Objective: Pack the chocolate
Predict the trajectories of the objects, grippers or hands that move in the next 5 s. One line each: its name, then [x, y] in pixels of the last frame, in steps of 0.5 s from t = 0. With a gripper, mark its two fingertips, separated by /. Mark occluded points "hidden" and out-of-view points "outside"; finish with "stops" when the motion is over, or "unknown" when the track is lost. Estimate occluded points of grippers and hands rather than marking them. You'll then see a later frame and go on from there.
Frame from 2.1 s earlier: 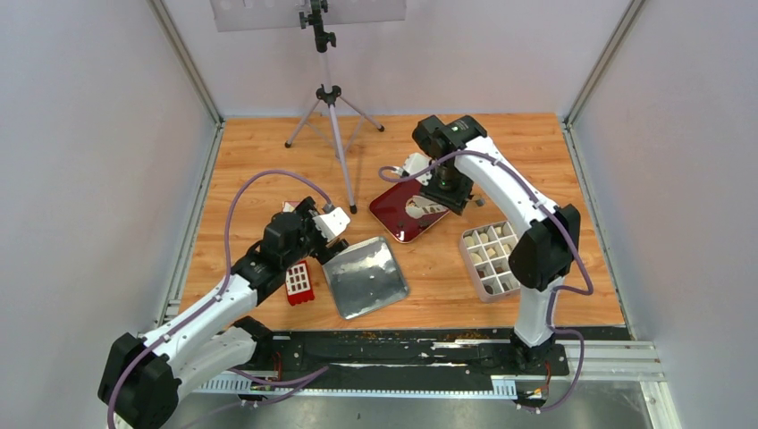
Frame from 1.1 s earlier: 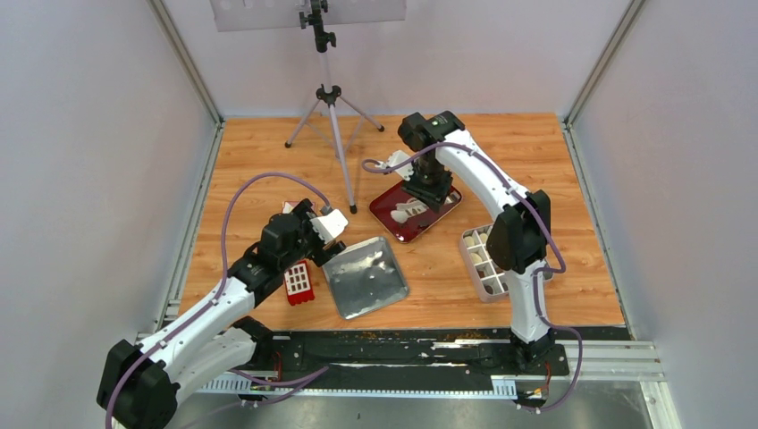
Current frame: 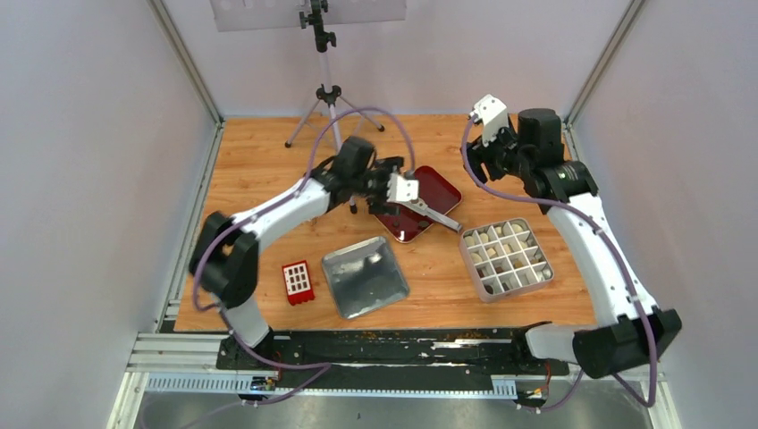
metal tongs with white tips: [423, 207] [423, 208] [424, 208] [424, 202] [423, 194] [425, 194] [426, 197] [427, 198] [429, 196] [427, 205] [418, 223]
robot's left gripper: [400, 176]/[399, 207] [417, 196]/[409, 219] [418, 201]/[415, 211] [404, 196]/[403, 203] [405, 190]/[405, 198] [411, 184]/[411, 193] [414, 187]/[413, 195] [416, 189]/[415, 197] [419, 188]/[418, 196] [351, 186]/[360, 213] [309, 209]/[327, 234]
robot's right gripper: [465, 166]/[486, 149] [470, 190]/[490, 177] [468, 202]/[486, 190] [460, 187]/[478, 178] [435, 185]/[453, 184] [424, 203]/[441, 202] [421, 203]/[439, 202] [419, 209]/[436, 207] [429, 208]/[434, 207] [440, 208]/[449, 202] [437, 216]/[446, 205]

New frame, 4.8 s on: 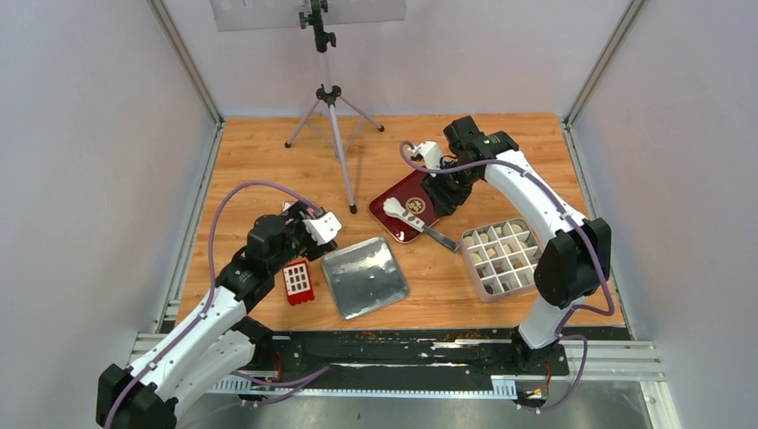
metal tongs with white tips: [420, 225] [416, 222] [415, 222] [415, 222] [417, 222] [419, 222] [419, 222] [422, 211] [422, 207] [419, 210] [416, 205]
robot's left gripper: [310, 207]/[328, 232] [365, 181]/[369, 209] [416, 202]/[405, 223] [413, 212]/[410, 216] [405, 201]/[404, 203] [401, 212]/[398, 218] [398, 217]/[397, 221] [400, 216]/[400, 216] stops
robot's right gripper: [437, 216]/[445, 206] [450, 197]/[462, 186] [459, 206]/[473, 194] [461, 212]/[475, 201] [460, 210]/[474, 200] [460, 210]/[474, 200] [460, 211]/[474, 200] [456, 209]/[466, 192] [432, 210]/[432, 186] [431, 211]/[428, 188] [427, 212]/[425, 188]

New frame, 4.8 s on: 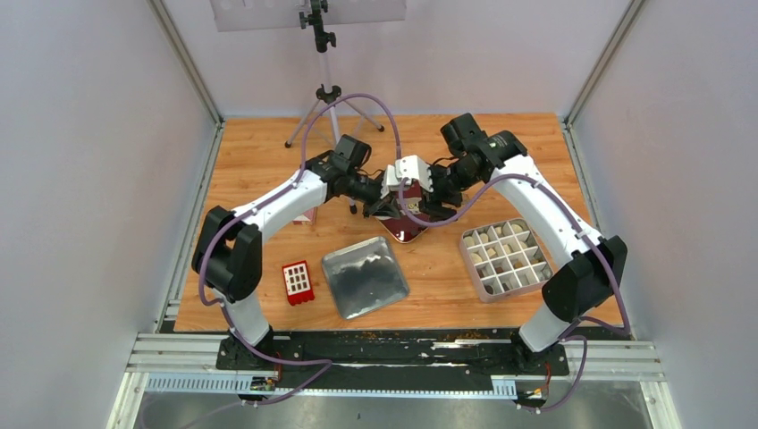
metal tongs with white tips: [417, 206] [415, 203] [412, 202] [408, 201] [405, 199] [406, 204] [406, 204] [405, 208] [403, 215] [419, 247] [460, 310]
robot's left gripper: [401, 217]/[401, 217] [401, 212]/[401, 212] [398, 213]/[398, 213] [390, 218]/[390, 218] [388, 213]/[388, 213] [390, 215]/[390, 215] [393, 213]/[393, 214] [392, 217]/[392, 217] [382, 205]/[382, 223] [378, 208]/[377, 230] [387, 227]/[384, 246]
robot's right gripper: [430, 220]/[427, 195] [428, 211]/[426, 191] [427, 211]/[424, 192] [429, 207]/[427, 189] [436, 208]/[435, 186] [426, 218]/[424, 196] [430, 215]/[430, 197] [428, 218]/[429, 201] [426, 223]/[427, 207] [423, 227]/[424, 211] [426, 220]/[426, 217]

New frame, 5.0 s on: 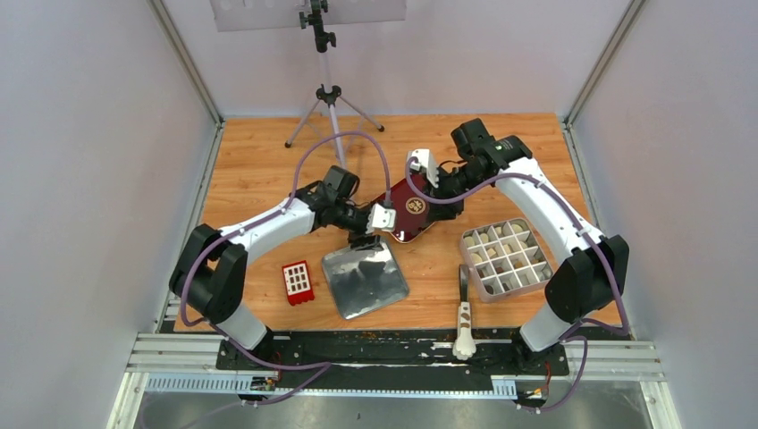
metal tongs with white tips: [463, 315] [463, 315] [463, 315] [424, 282] [409, 255] [403, 232] [403, 218] [407, 213] [409, 209] stops
robot's left gripper: [387, 230]/[384, 250] [366, 221]/[374, 240] [344, 215]/[356, 232] [339, 202]/[354, 231] [335, 205]/[345, 237] [361, 211]/[356, 239] [372, 206]/[365, 223] [370, 207]/[370, 207] [368, 211]/[368, 211] [368, 209]/[368, 210] [381, 210]/[381, 211]
robot's right gripper: [427, 220]/[428, 215] [469, 278]/[465, 260] [467, 294]/[452, 280] [445, 276]/[441, 272] [421, 251]/[420, 248] [419, 236]/[419, 233] [419, 235]/[419, 233] [424, 217]/[425, 216] [424, 212]/[425, 211] [423, 214]/[426, 211] [437, 212]/[447, 187]

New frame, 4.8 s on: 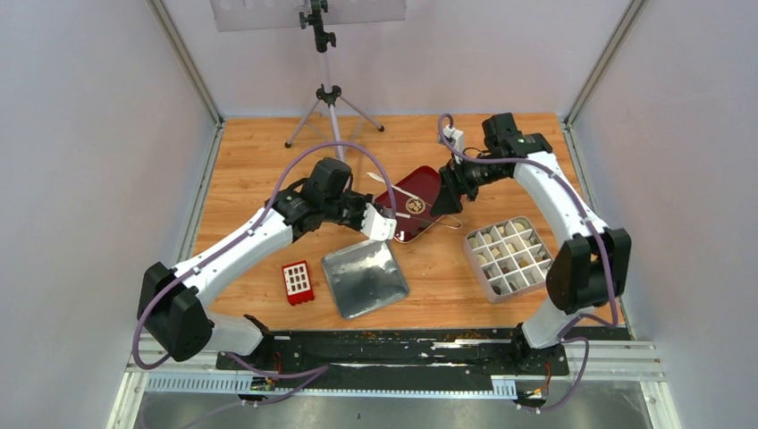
metal tongs with white tips: [412, 207] [415, 209] [418, 210] [421, 211] [425, 208] [429, 207] [425, 218] [423, 217] [423, 217] [422, 213] [407, 212]
robot's left gripper: [376, 210]/[375, 210] [381, 229]/[381, 230] [387, 225]/[387, 226] [390, 221]/[390, 222] [383, 205]/[385, 221] [330, 204]/[343, 235] [329, 206]/[343, 237] [349, 206]/[358, 238] [406, 200]/[404, 221] [412, 222]/[412, 224] [399, 199]/[399, 199]
robot's right gripper: [432, 212]/[441, 198] [431, 220]/[435, 186] [425, 238]/[425, 205] [423, 230]/[425, 205] [425, 218]/[426, 210] [440, 215]/[442, 204] [450, 221]/[452, 211] [453, 202]/[462, 187] [459, 202]/[472, 188] [477, 205]/[491, 193] [472, 191]/[482, 182]

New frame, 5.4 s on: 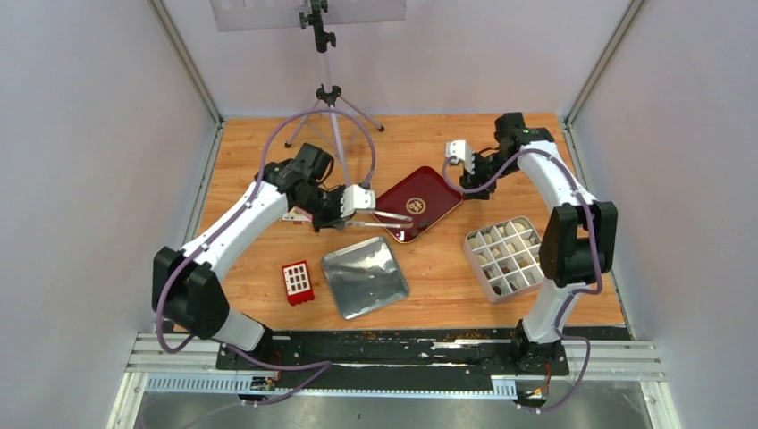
metal tongs with white tips: [367, 220] [352, 229] [350, 226] [350, 224] [366, 207] [385, 198] [393, 201] [394, 201] [395, 200] [398, 196] [411, 193]
robot's left gripper: [345, 228]/[345, 228] [329, 239]/[329, 239] [325, 237]/[325, 237] [326, 237]/[326, 237] [345, 222]/[345, 222] [374, 215]/[374, 215] [381, 213]/[381, 213] [381, 214]/[381, 214] [384, 212]/[384, 212] [383, 207]/[384, 211] [335, 194]/[351, 221]
robot's right gripper: [462, 198]/[462, 185] [441, 222]/[435, 211] [440, 230]/[439, 229] [441, 224]/[441, 223] [434, 200]/[433, 176] [421, 188]/[423, 158] [414, 215]/[406, 187] [408, 209]/[404, 189] [417, 208]/[415, 187] [417, 202]/[416, 196] [435, 197]/[436, 191]

